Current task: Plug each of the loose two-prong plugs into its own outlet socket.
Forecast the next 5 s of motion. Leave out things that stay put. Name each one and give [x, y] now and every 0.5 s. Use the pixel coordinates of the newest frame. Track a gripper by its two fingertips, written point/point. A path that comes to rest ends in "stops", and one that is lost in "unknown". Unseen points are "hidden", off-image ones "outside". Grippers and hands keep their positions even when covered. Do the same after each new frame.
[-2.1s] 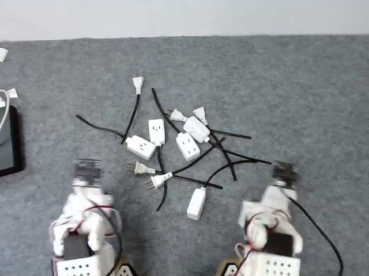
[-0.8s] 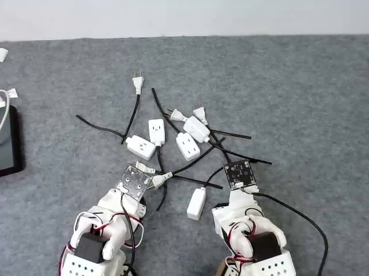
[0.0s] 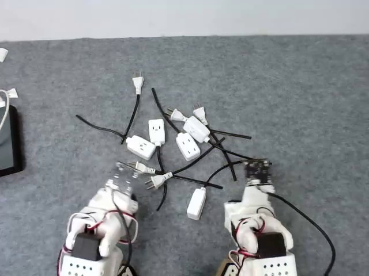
white outlet socket with black cord: [205, 191] [205, 191] [205, 191] [205, 191] [205, 191] [205, 191] [205, 191] [204, 191] [171, 184] [138, 184] [138, 182]
left gripper: [121, 194]/[132, 198] [105, 187]/[115, 190] [99, 188]/[108, 191] [84, 179]/[96, 180] [74, 160]/[96, 159] [147, 175]/[178, 183] [184, 203]/[214, 217] [189, 202]/[205, 212] [152, 188]/[167, 198] [125, 191]/[146, 202] [123, 190]/[149, 201]
right gripper: [233, 203]/[248, 202] [250, 183]/[263, 186] [250, 181]/[266, 185] [251, 181]/[267, 182] [254, 179]/[269, 178] [261, 181]/[277, 183] [276, 180]/[291, 184] stops

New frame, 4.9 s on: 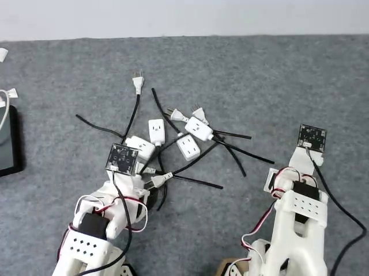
white outlet socket with black cord: [138, 182] [137, 181] [137, 180] [137, 178] [136, 175] [134, 177] [131, 177] [129, 178] stops
white outlet socket with black cord: [132, 143] [132, 143] [132, 143] [132, 143] [131, 142] [126, 140] stops
left gripper: [124, 191]/[152, 202] [121, 189]/[141, 197] [121, 188]/[141, 197] [120, 186]/[141, 194] [120, 185]/[142, 194] [118, 185]/[143, 195] [117, 185]/[140, 195] [115, 186]/[136, 195] [114, 186]/[132, 194] [113, 181]/[130, 189] [107, 181]/[123, 189]

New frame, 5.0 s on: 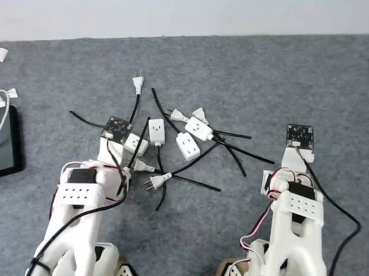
left gripper: [107, 181]/[123, 189] [110, 181]/[130, 190] [110, 181]/[132, 192] [110, 181]/[131, 190] [114, 184]/[134, 192] [118, 191]/[137, 195] [118, 191]/[137, 195] [116, 190]/[136, 194] [114, 189]/[133, 193] stops
right gripper: [272, 179]/[287, 182] [271, 180]/[286, 183] [271, 180]/[286, 183] [270, 180]/[285, 183] [266, 179]/[281, 181] [239, 164]/[254, 163] [195, 170]/[210, 166] [171, 176]/[188, 171] [169, 176]/[189, 169] [170, 175]/[189, 168] [172, 173]/[189, 168]

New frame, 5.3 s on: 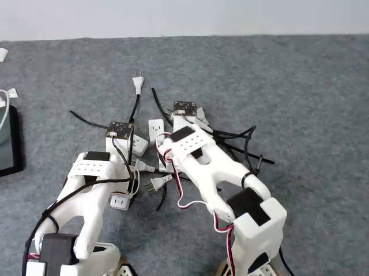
white outlet socket with black cord: [124, 182] [149, 180] [175, 178] [183, 171] [176, 166] [172, 173] [170, 174] [147, 176] stops
white outlet socket with black cord: [159, 143] [162, 140] [166, 138] [167, 134] [163, 131] stops
white outlet socket with black cord: [210, 135] [217, 126] [224, 118] [228, 113] stops
white two-prong plug with black cord: [164, 173] [164, 173] [165, 172] [161, 169] [156, 167] [154, 168] [154, 168] [154, 168] [153, 169] stops
white two-prong plug with black cord: [180, 171] [203, 159] [225, 148] [238, 141] [234, 142] [227, 152] [224, 152] [224, 152] [219, 152] [217, 151] [215, 151]
left gripper: [113, 189]/[133, 193] [139, 188]/[158, 193] [164, 187]/[183, 193] [174, 182]/[193, 187] [167, 175]/[186, 181] [163, 179]/[183, 186] [161, 179]/[180, 187] [135, 171]/[156, 175] [135, 170]/[157, 176] [128, 163]/[149, 170] [122, 161]/[142, 169]
right gripper: [173, 172]/[189, 168] [197, 159]/[210, 157] [221, 145]/[231, 145] [234, 137]/[242, 139] [231, 139]/[239, 140] [225, 144]/[233, 145] [223, 145]/[231, 147] [223, 145]/[231, 147] [214, 155]/[223, 155] [212, 153]/[221, 153] [211, 151]/[220, 152]

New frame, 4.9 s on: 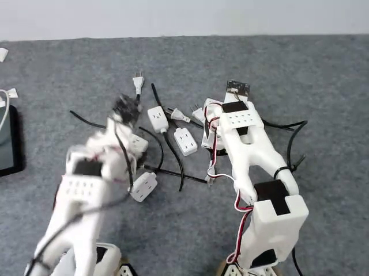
left gripper: [122, 158]/[142, 164] [125, 177]/[142, 188] [122, 179]/[137, 188] [123, 181]/[138, 192] [130, 184]/[146, 199] [132, 180]/[149, 194] [134, 180]/[152, 195] [132, 180]/[149, 194] [134, 184]/[149, 201] [136, 186]/[150, 202] [135, 182]/[149, 197]

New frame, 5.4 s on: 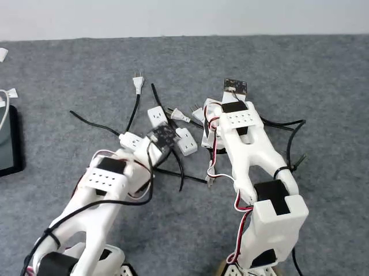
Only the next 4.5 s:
white outlet socket with black cord: [152, 178] [150, 177] [149, 173] [148, 171] [146, 169] [134, 160] [126, 153] [120, 146] [118, 144] [118, 143]
white two-prong plug with black cord: [150, 168] [150, 168] [150, 168] [150, 168] [150, 168] [149, 162] stops
left gripper: [134, 179]/[148, 193] [133, 178]/[147, 192] [132, 176]/[145, 190] [130, 173]/[143, 188] [128, 171]/[141, 187] [118, 159]/[127, 176] [111, 150]/[119, 167] [105, 143]/[112, 160] [103, 138]/[108, 156] [103, 138]/[108, 156]

